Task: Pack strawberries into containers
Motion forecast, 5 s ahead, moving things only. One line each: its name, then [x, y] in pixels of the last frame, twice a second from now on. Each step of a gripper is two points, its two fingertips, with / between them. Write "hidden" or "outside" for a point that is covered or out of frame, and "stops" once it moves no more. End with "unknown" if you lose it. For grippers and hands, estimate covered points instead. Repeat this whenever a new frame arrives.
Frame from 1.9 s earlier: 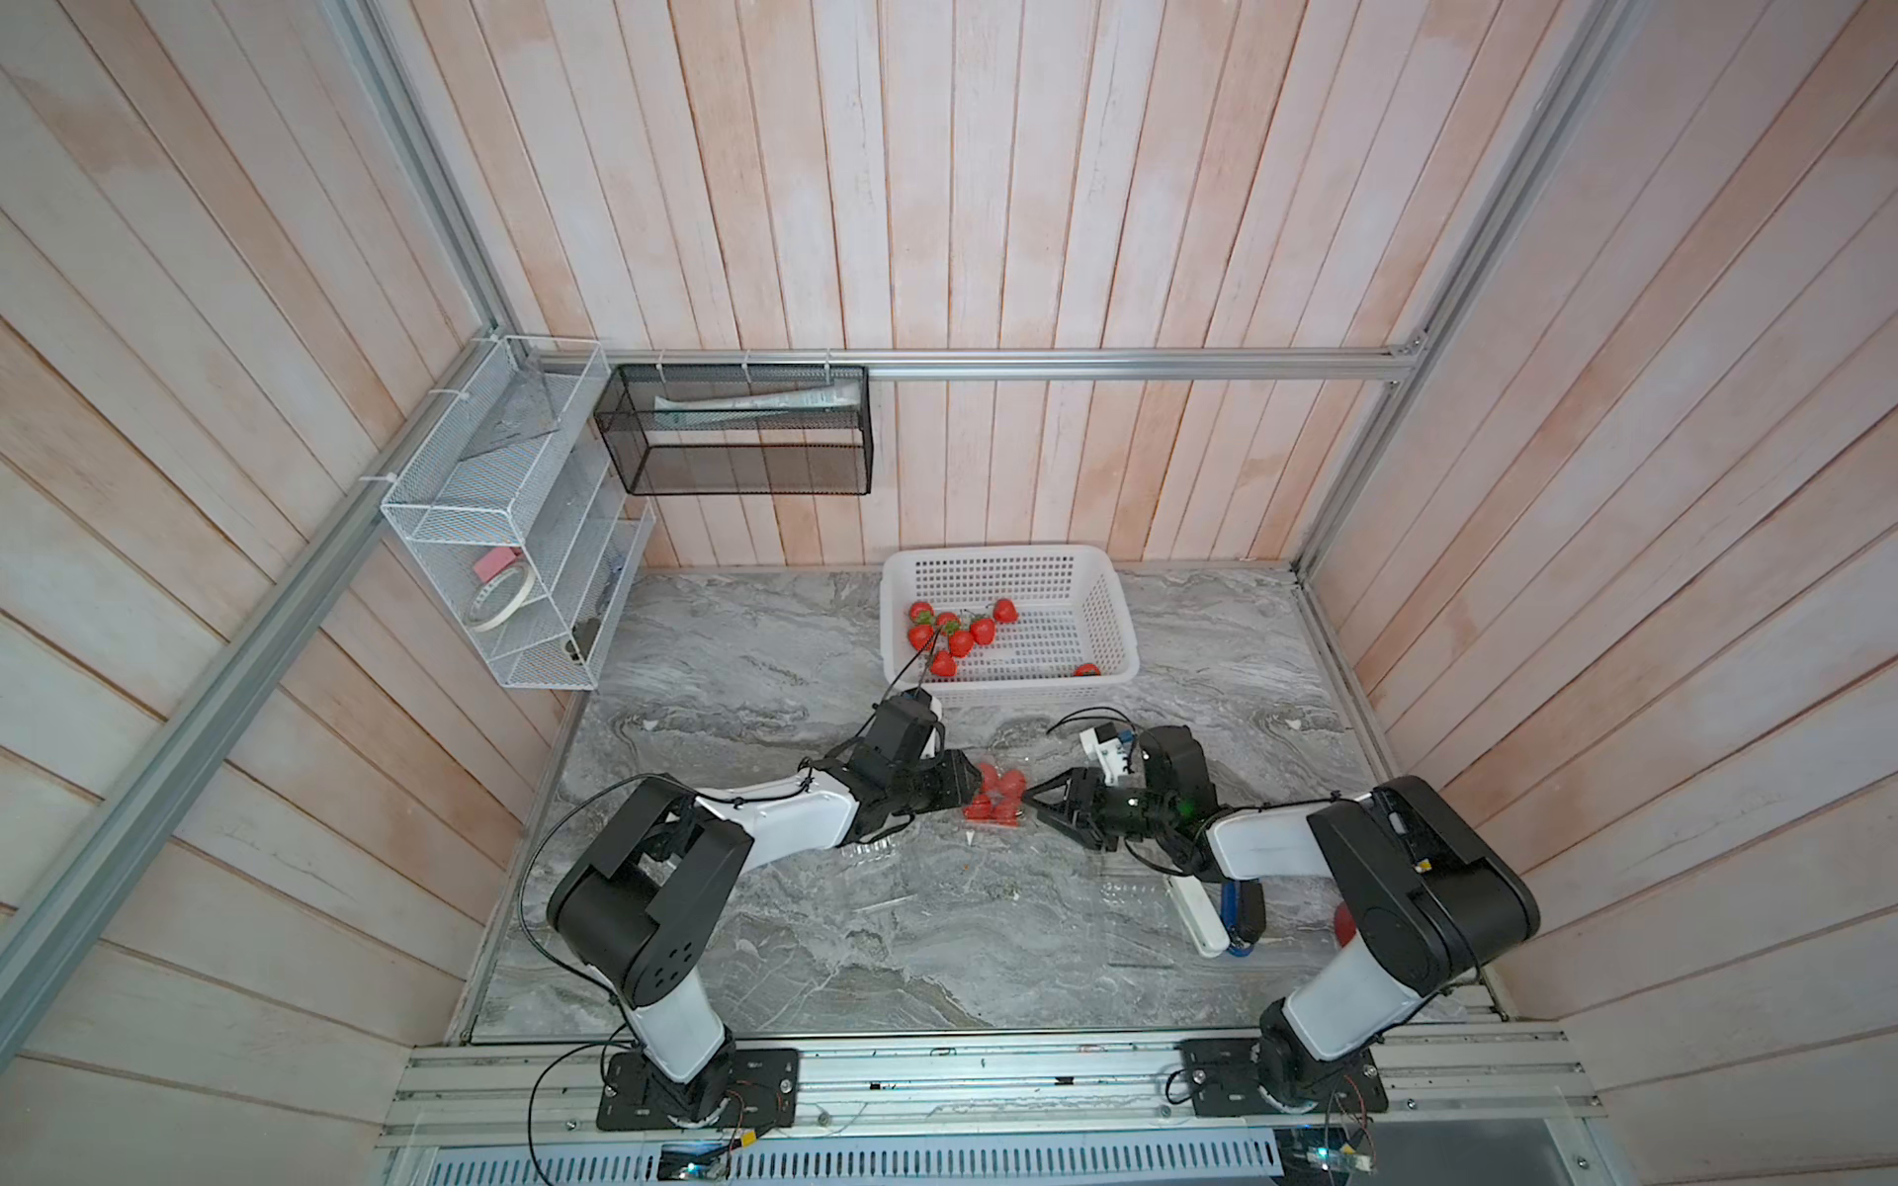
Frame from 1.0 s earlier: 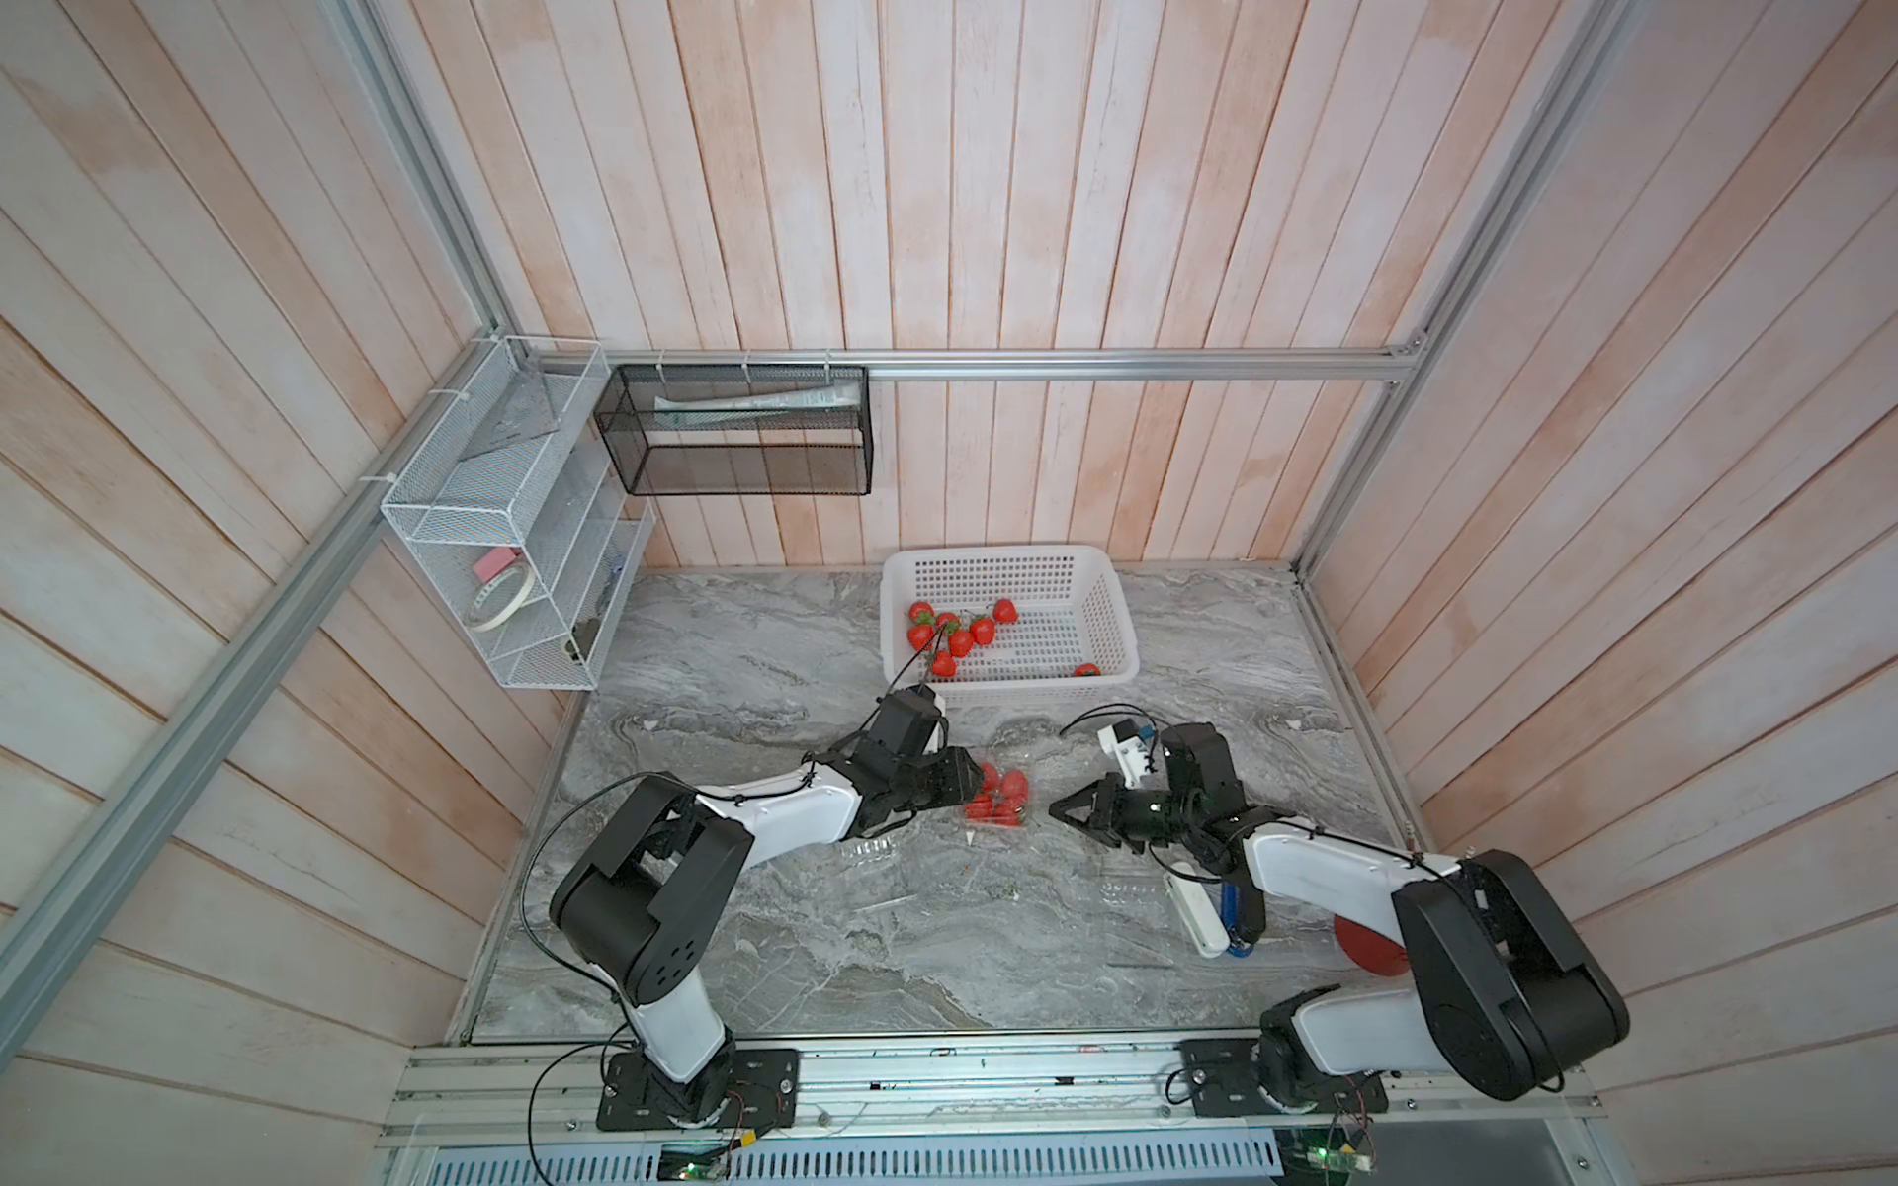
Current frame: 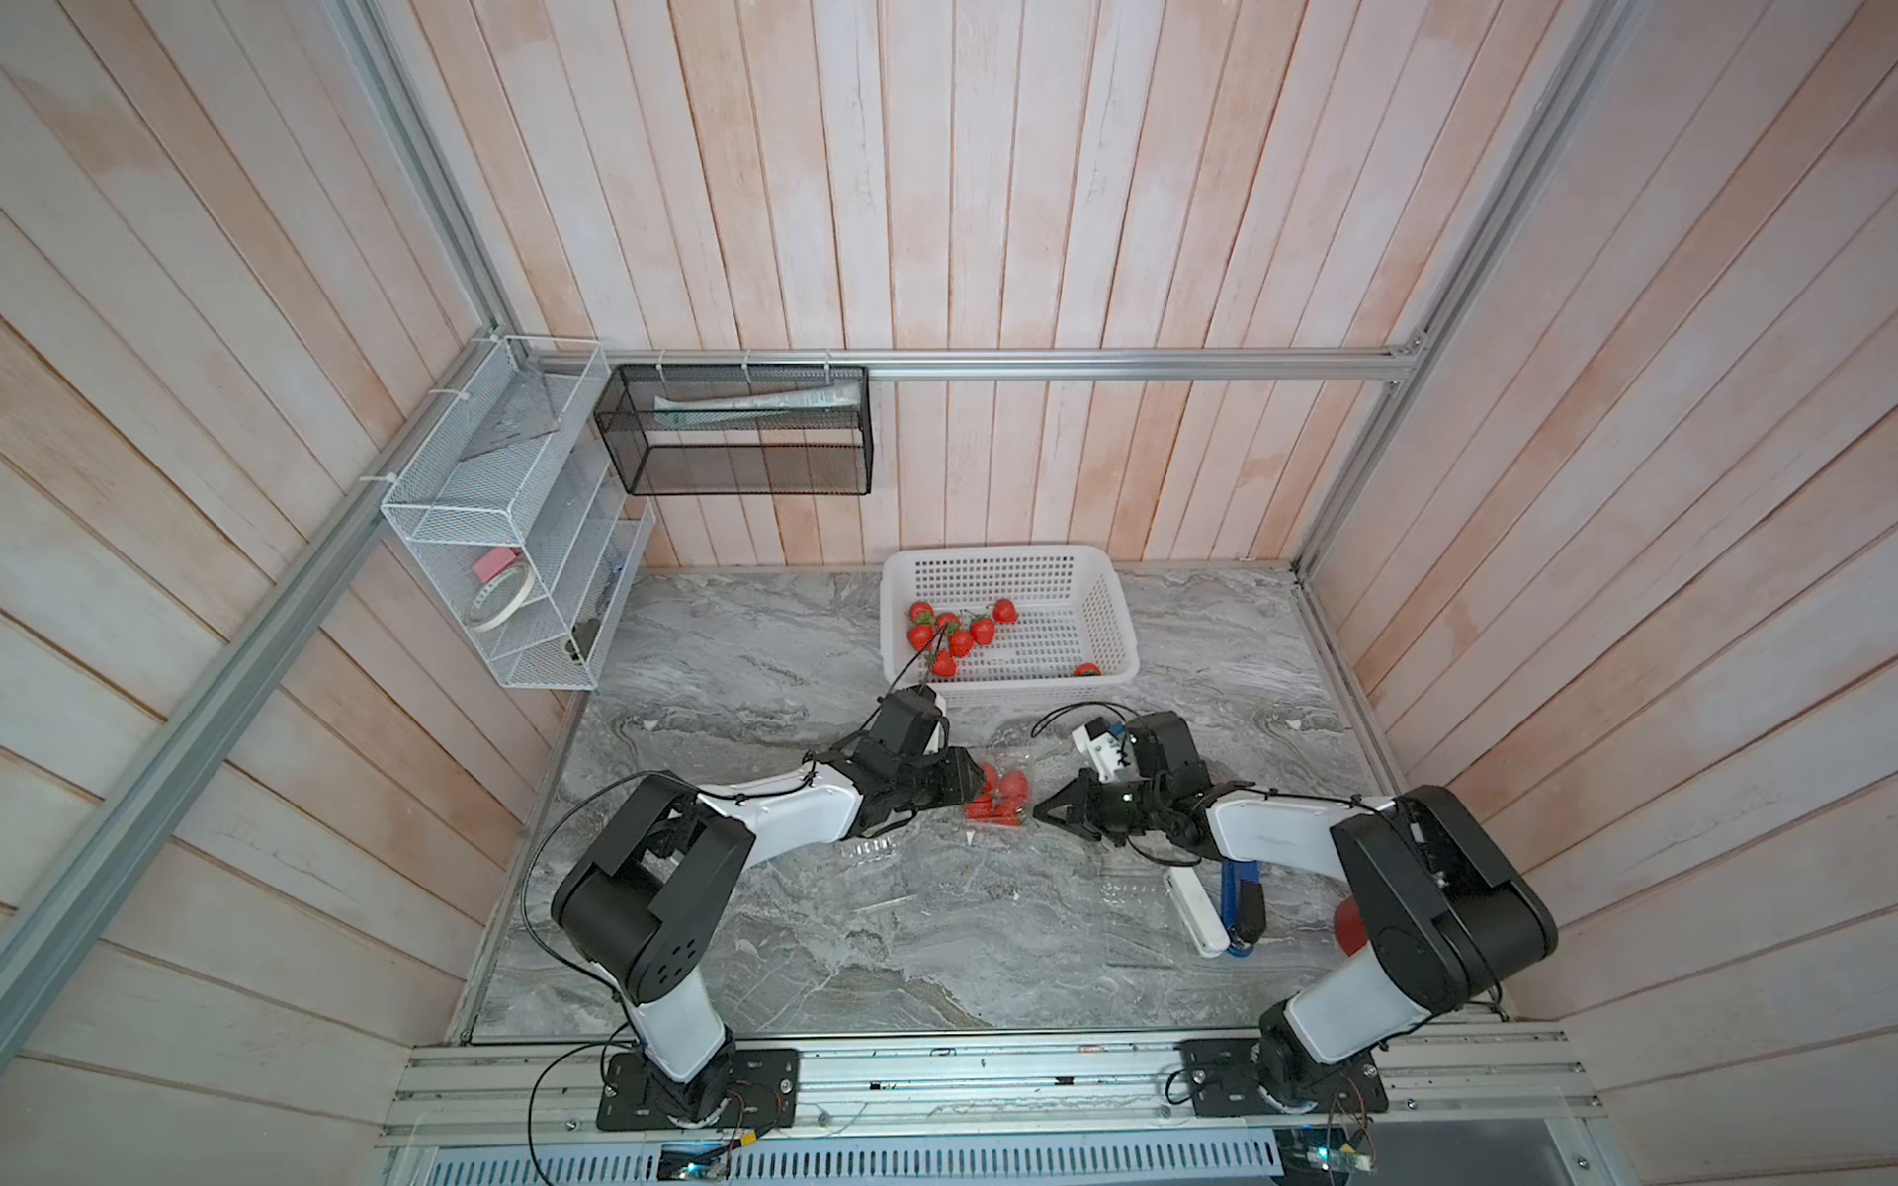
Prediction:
robot's left gripper: [956, 782]/[982, 778] [956, 783]/[982, 779] [957, 783]/[983, 778] [958, 782]/[984, 778] [958, 782]/[984, 778] [958, 783]/[984, 778] [959, 780]/[985, 776] [959, 781]/[985, 777] [968, 767]/[994, 764] [998, 748]/[1024, 745] [1015, 770]/[1042, 768]
robot's right gripper: [1035, 812]/[1036, 813] [1026, 819]/[1027, 819] [1012, 809]/[1013, 810] [1014, 811]/[1015, 811] [1013, 836]/[1013, 837] [1014, 842]/[1016, 843] [990, 822]/[996, 824] [1001, 826]/[1008, 828] [1017, 845]/[1037, 849] [1072, 818]/[1097, 831] [1064, 780]/[1083, 798]

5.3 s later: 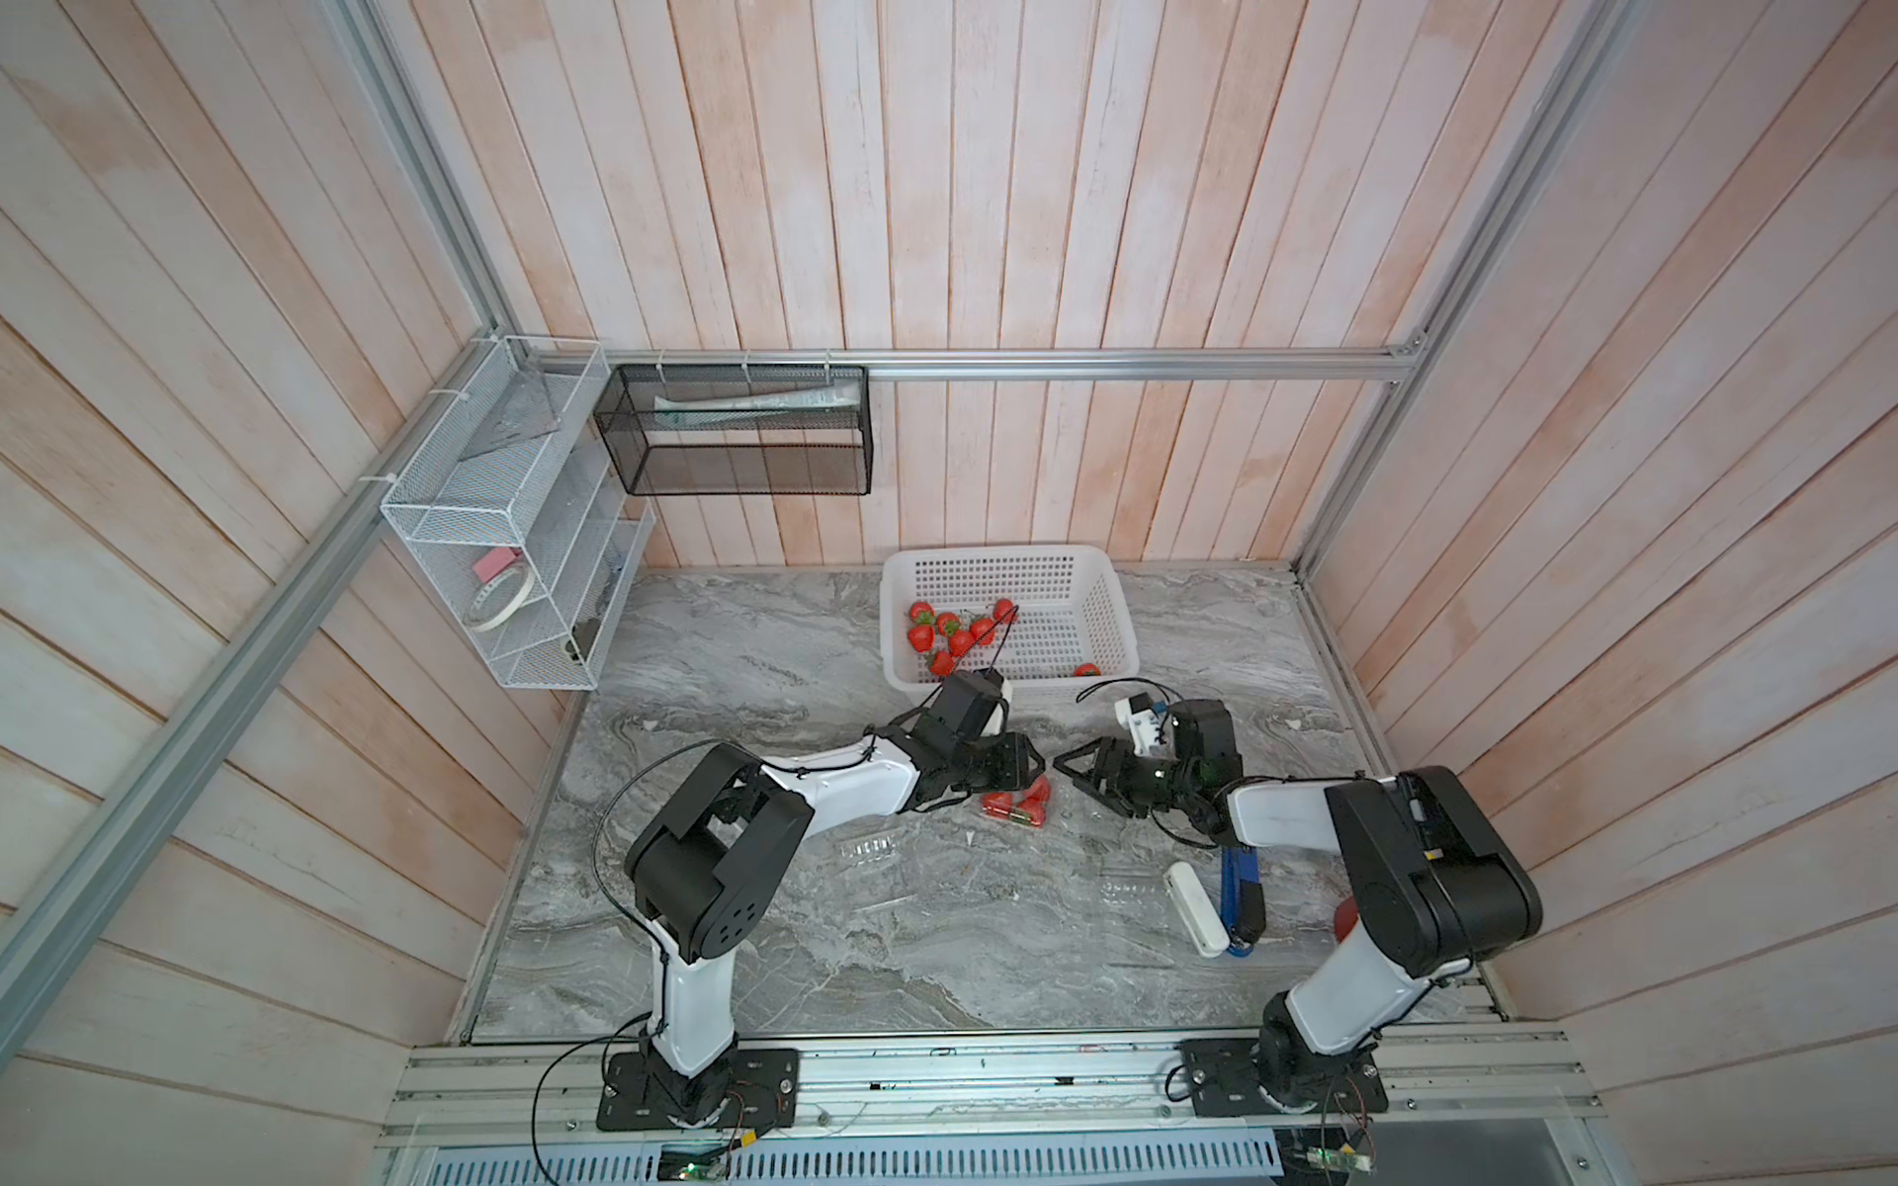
robot's right gripper: [1056, 762]/[1074, 780] [1044, 763]/[1057, 777] [1040, 762]/[1047, 772] [1041, 777]/[1049, 789] [1042, 777]/[1047, 785] [1040, 774]/[1045, 783] [1036, 764]/[1039, 771] [1035, 768]/[1037, 773] [1042, 777]/[1053, 793] [1021, 807]/[1038, 822] [1018, 814]/[1030, 826]

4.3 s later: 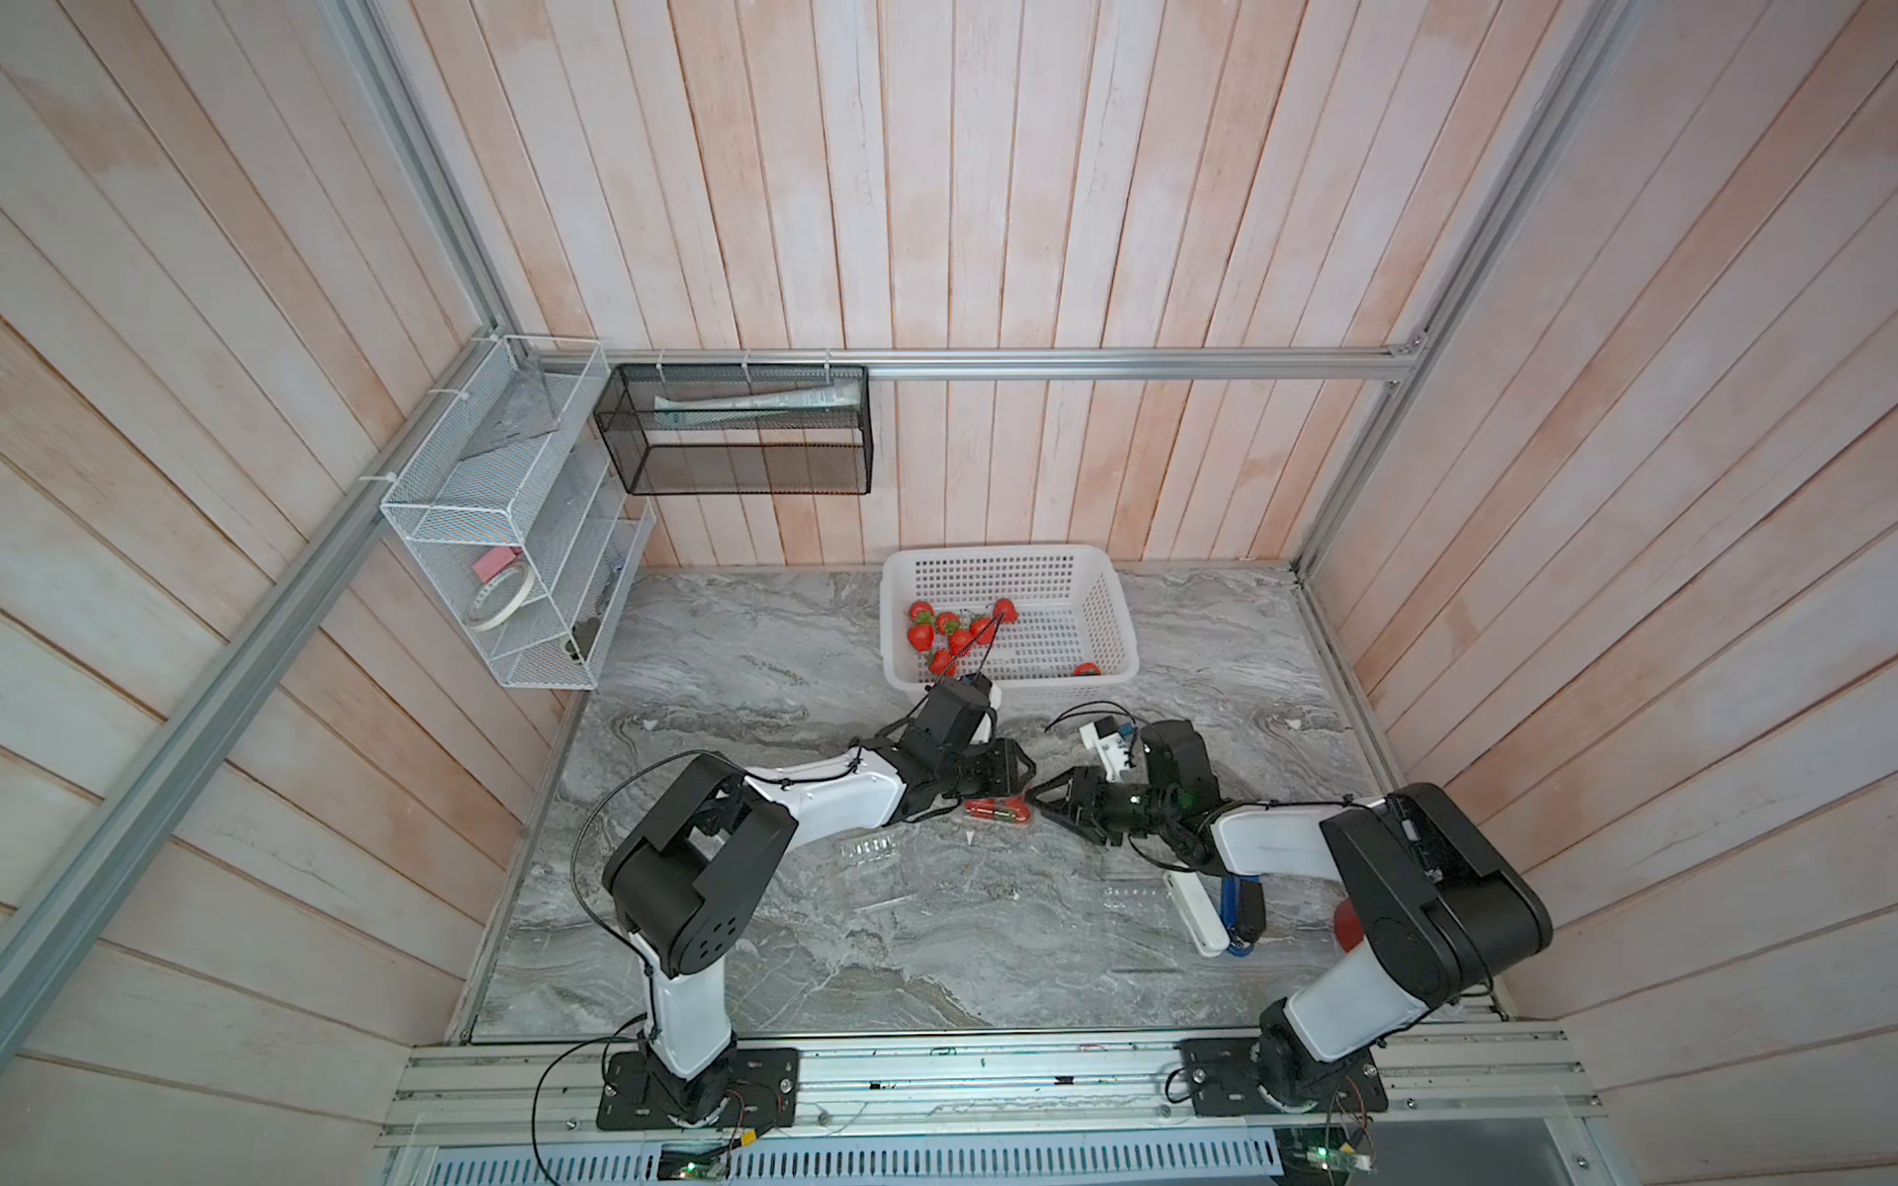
clear clamshell of strawberries: [999, 792] [998, 790] [997, 789] [996, 789] [996, 789] [994, 789] [991, 789] [989, 790] [986, 792] [961, 805] [958, 806]
robot's left gripper: [1010, 772]/[1034, 770] [1000, 775]/[1024, 773] [1002, 777]/[1025, 774] [1003, 773]/[1027, 771] [1005, 771]/[1028, 769] [1007, 769]/[1030, 767] [1008, 768]/[1031, 765] [1004, 765]/[1027, 763] [979, 749]/[1004, 746] [950, 736]/[976, 732] [902, 663]/[945, 653]
robot's right gripper: [1028, 797]/[1042, 811] [1018, 809]/[1034, 823] [1016, 813]/[1023, 820] [1025, 804]/[1039, 821] [1032, 766]/[1047, 782] [1027, 765]/[1035, 776] [1027, 761]/[1031, 768] [1027, 761]/[1037, 776] [1018, 727]/[1029, 738] [1012, 803]/[1026, 813] [1046, 634]/[1049, 636]

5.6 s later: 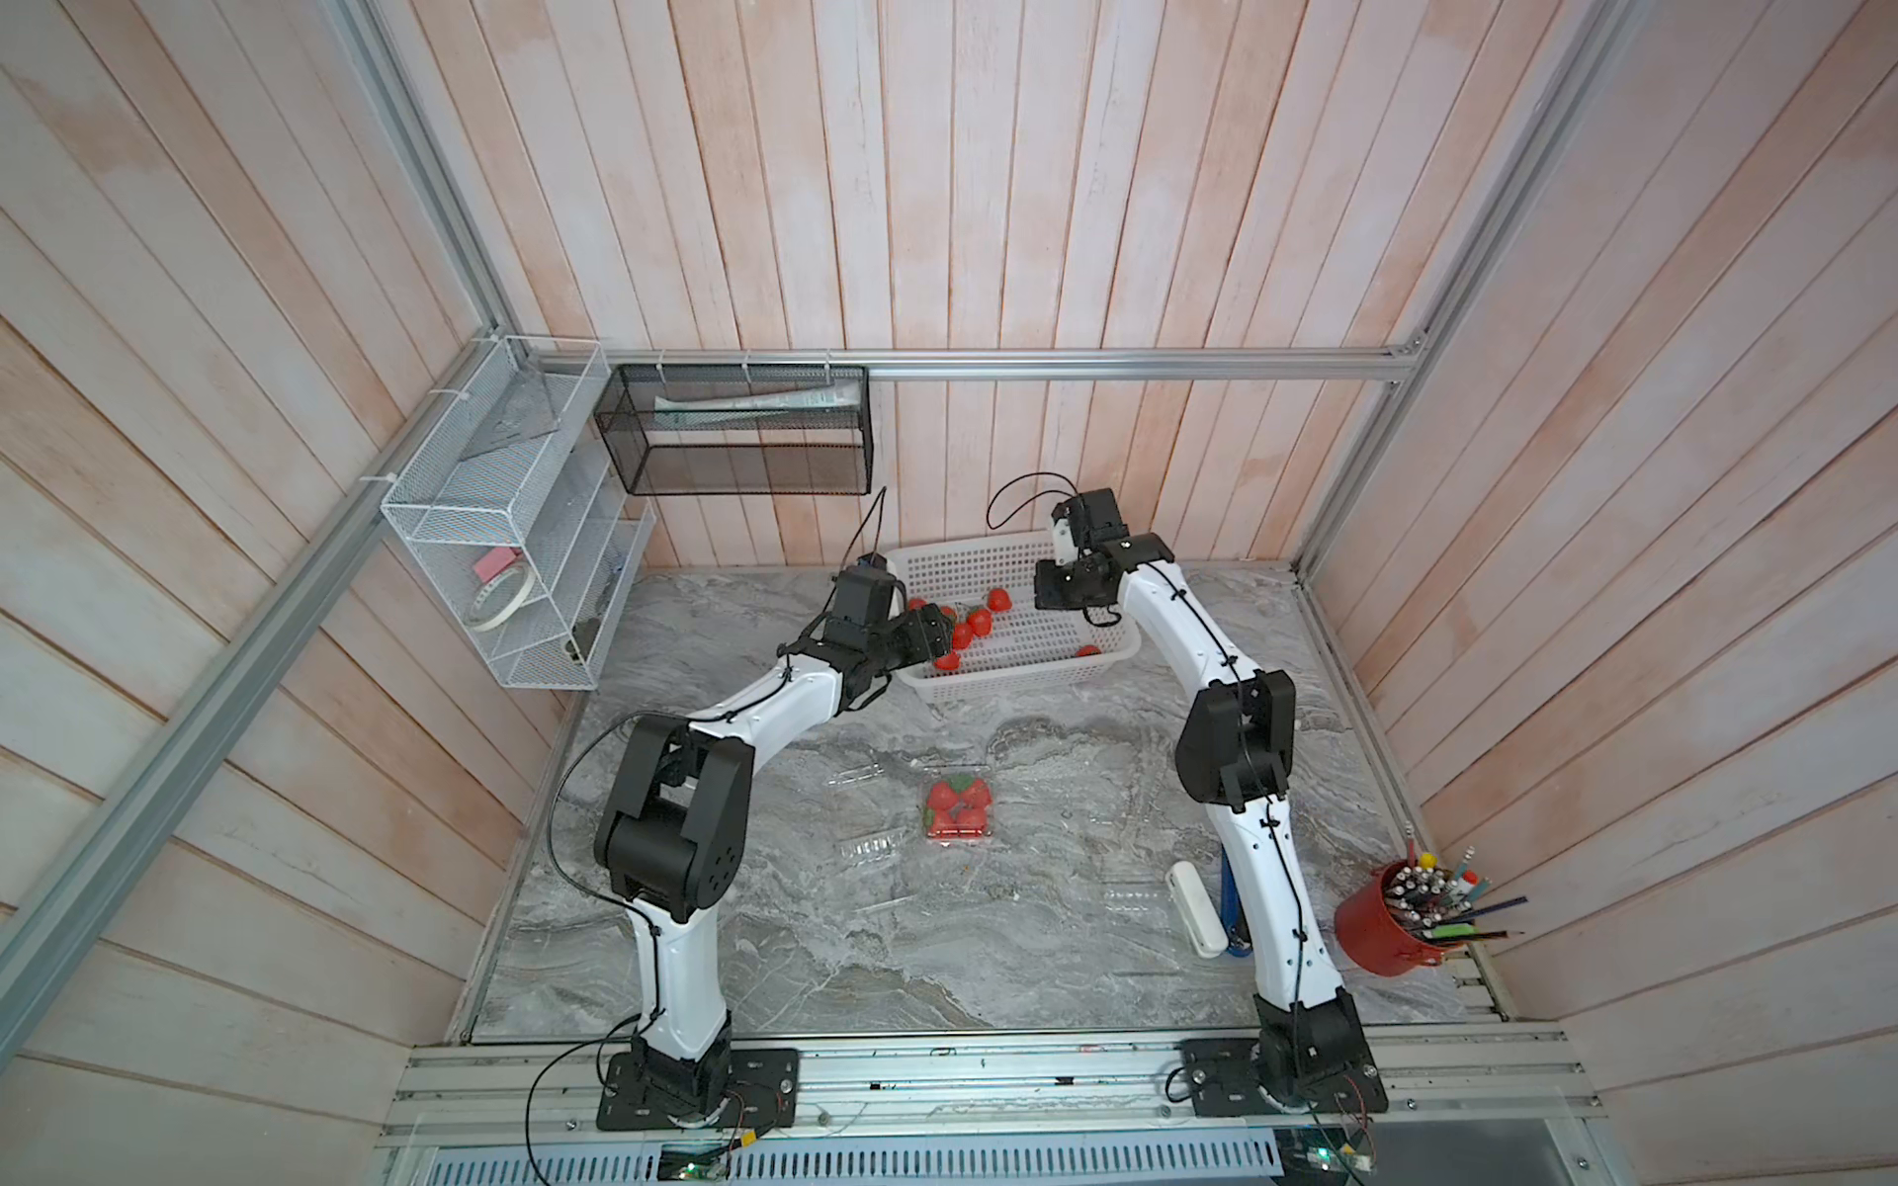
red strawberry: [996, 599] [996, 611] [1000, 622] [1004, 630] [1005, 635] hidden hidden [934, 780] [915, 829] [893, 875] [882, 881]
robot's left gripper: [905, 639]/[950, 625] [904, 643]/[949, 629] [880, 636]/[925, 620] [870, 649]/[916, 633] [869, 654]/[915, 638] [869, 660]/[915, 643] [863, 672]/[910, 656] [797, 681]/[848, 657] [742, 726]/[791, 690] [747, 732]/[797, 695] [802, 719]/[851, 690]
robot's right gripper: [1039, 596]/[1040, 596] [1005, 665]/[1006, 665] [1011, 653]/[1035, 652] [1004, 631]/[1038, 629] [991, 637]/[1026, 632] [998, 635]/[1019, 633] [1002, 634]/[1022, 632] [963, 688]/[984, 680] [902, 850]/[918, 833] [887, 874]/[910, 846] [984, 622]/[1018, 614]

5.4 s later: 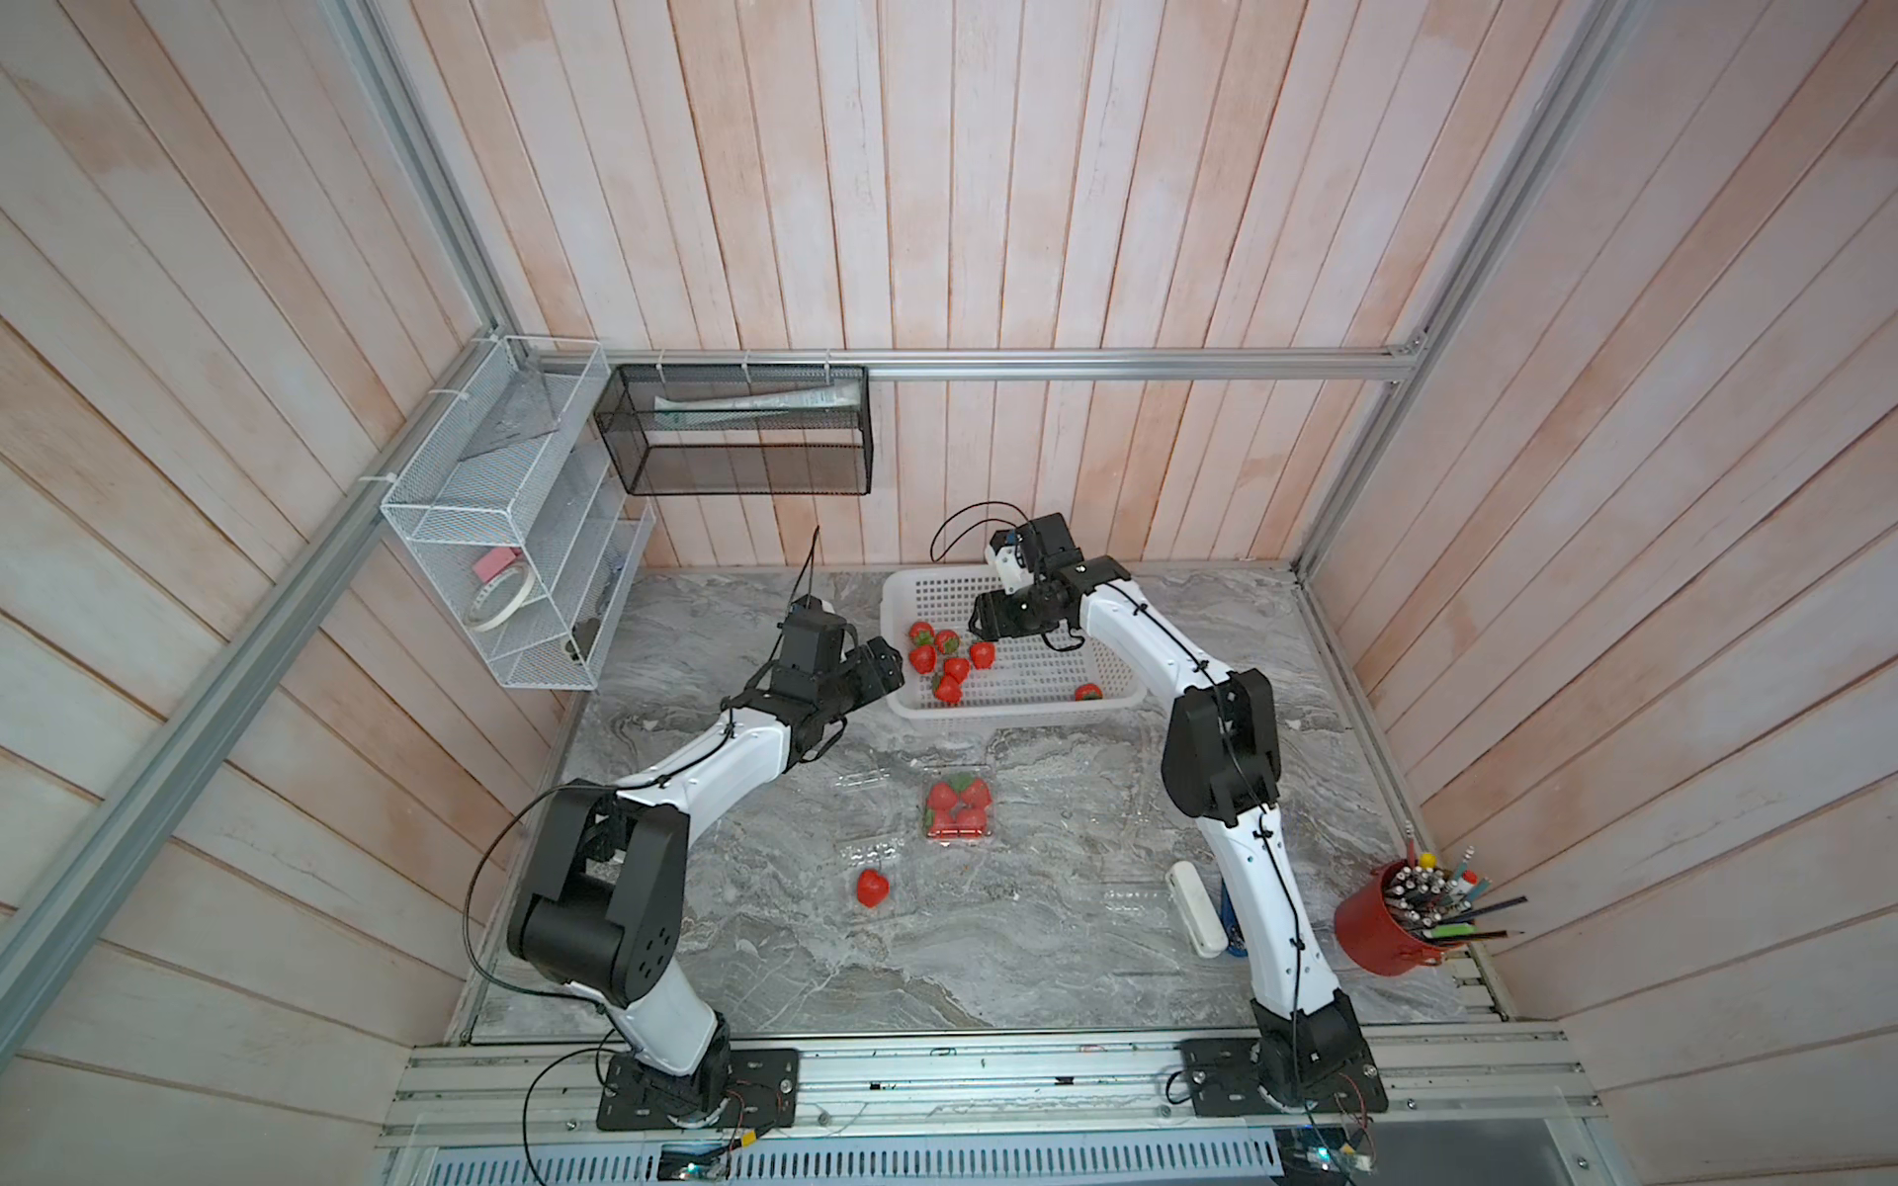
red strawberry: [982, 652] [982, 652] hidden hidden [910, 827] [900, 861] [899, 883] stops
robot's left gripper: [850, 682]/[899, 657] [857, 684]/[904, 660] [856, 686]/[904, 662] [837, 681]/[887, 657] [773, 707]/[825, 676] [754, 727]/[810, 692] [767, 725]/[823, 691] [827, 678]/[877, 655] [854, 671]/[903, 650] stops
robot's right gripper: [968, 627]/[1003, 621] [968, 652]/[999, 646] [967, 660]/[987, 656] [981, 645]/[1003, 640] [925, 792]/[943, 779] [895, 883]/[912, 862] [904, 775]/[930, 754] [933, 581]/[964, 573] [944, 670]/[978, 661] [935, 668]/[961, 660] [943, 664]/[961, 659]

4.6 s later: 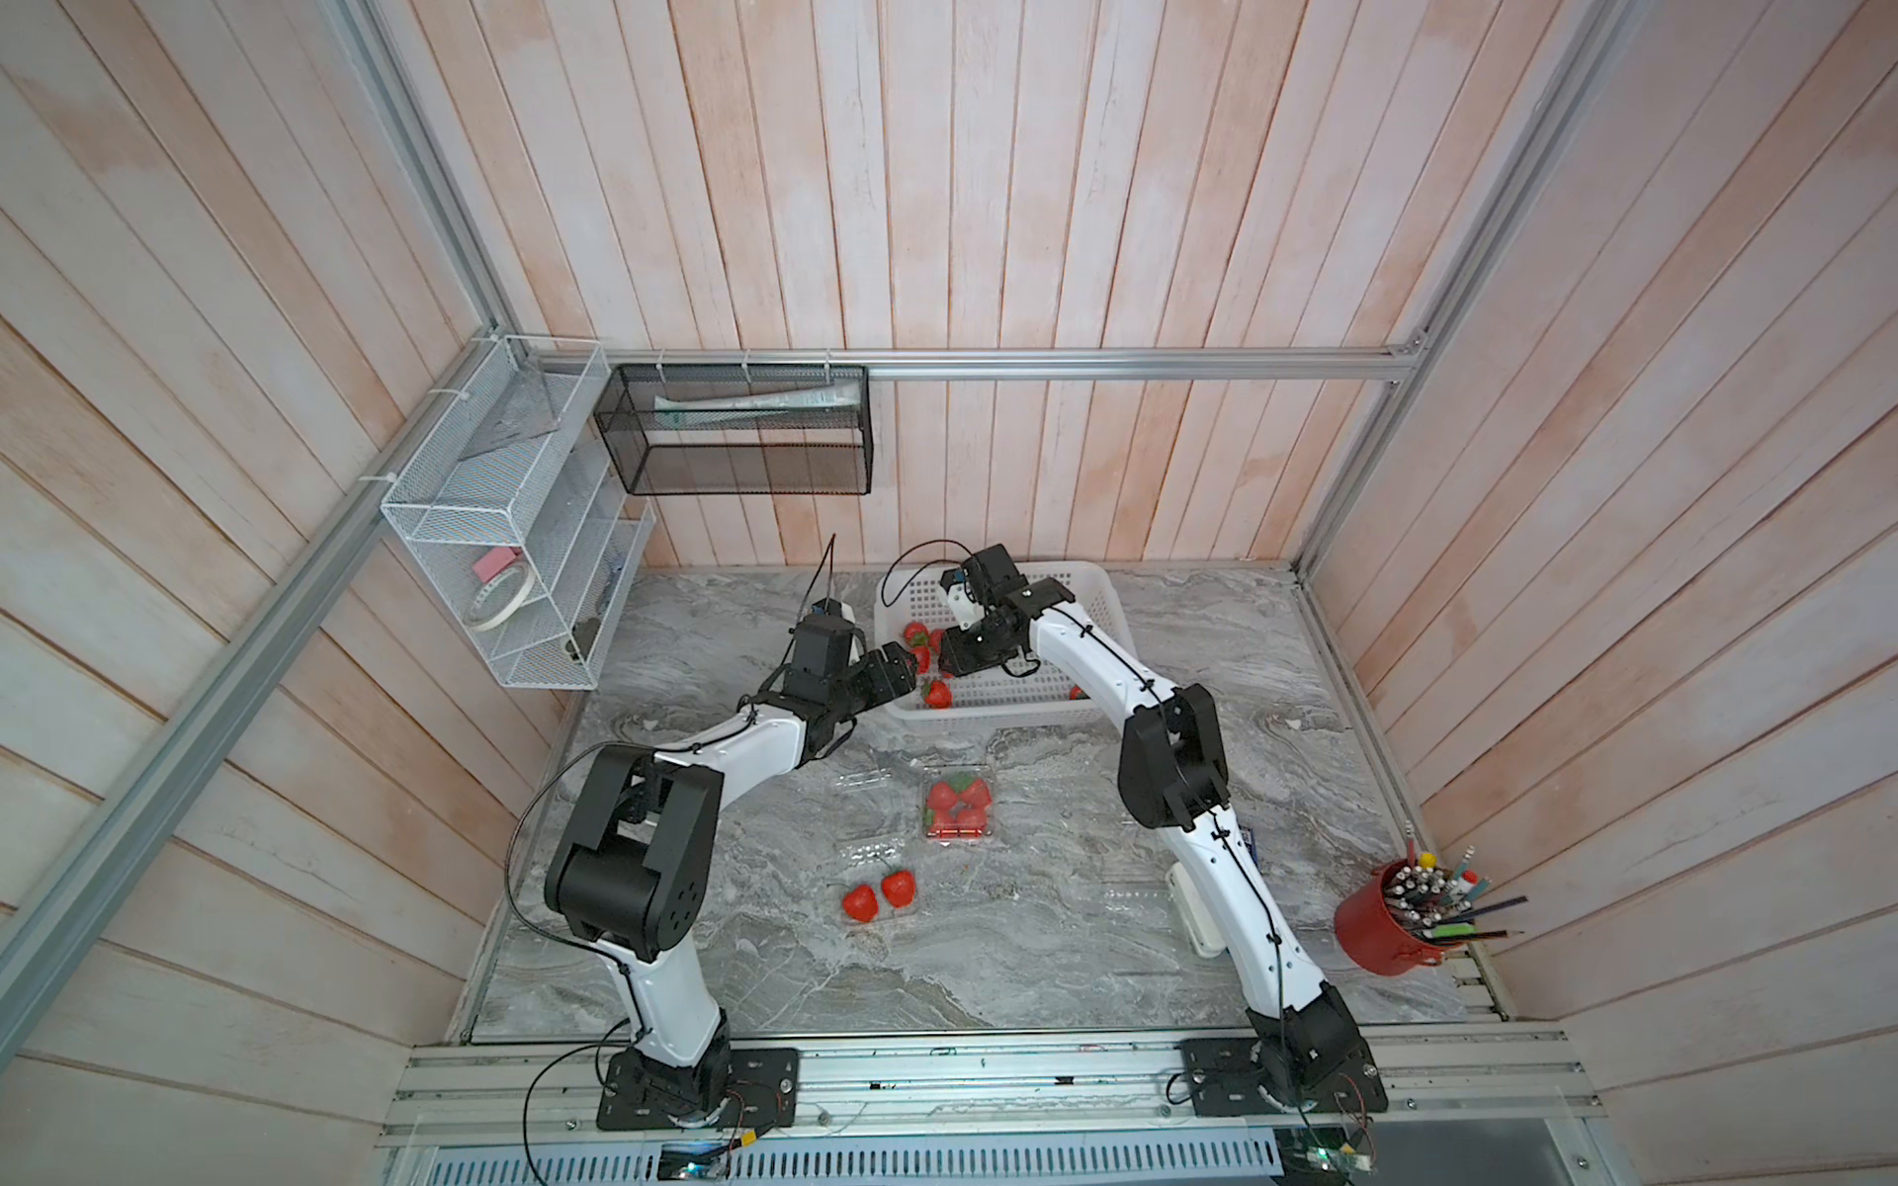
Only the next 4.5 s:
red strawberry: [949, 661] [952, 663] [943, 709] [900, 865] stops
robot's left gripper: [867, 681]/[915, 661] [862, 668]/[910, 648] [792, 691]/[843, 662] [739, 736]/[791, 696] [747, 742]/[798, 702] [837, 672]/[889, 645] [869, 673]/[915, 651] [902, 681]/[940, 666] stops
robot's right gripper: [939, 665]/[958, 660] [944, 657]/[963, 652] [931, 714]/[951, 703] [887, 879]/[903, 863] [870, 852]/[895, 828] [958, 599]/[990, 594] [937, 638]/[969, 633] [923, 639]/[955, 630] [930, 640]/[951, 634] [943, 638]/[964, 632]

